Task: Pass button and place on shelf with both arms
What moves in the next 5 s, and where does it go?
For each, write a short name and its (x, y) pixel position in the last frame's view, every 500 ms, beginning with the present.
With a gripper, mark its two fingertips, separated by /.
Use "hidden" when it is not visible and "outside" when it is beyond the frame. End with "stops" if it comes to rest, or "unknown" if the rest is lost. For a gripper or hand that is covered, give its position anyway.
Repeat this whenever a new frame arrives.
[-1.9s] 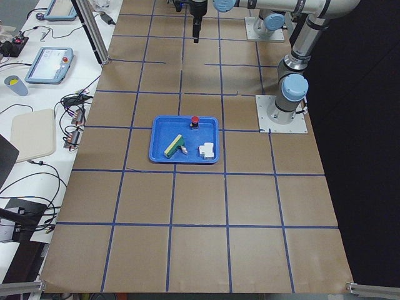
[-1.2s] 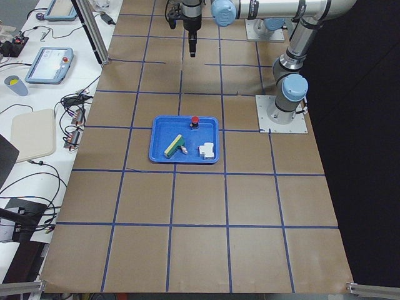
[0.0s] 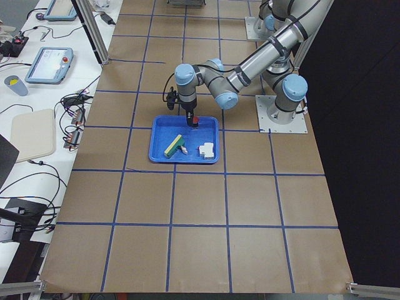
red push button: (194, 122) (192, 116) (189, 109) hidden hidden hidden hidden hidden hidden hidden hidden
black gripper: (191, 126)/(191, 121) (189, 119)/(190, 115) (188, 113)/(188, 109) outside outside outside outside outside outside outside outside

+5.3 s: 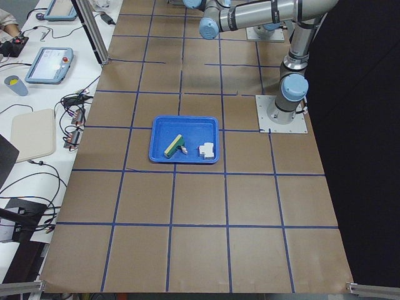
black gripper: outside outside outside outside (192, 22)/(190, 17) (192, 40)/(190, 34) (191, 45)/(189, 38) stops

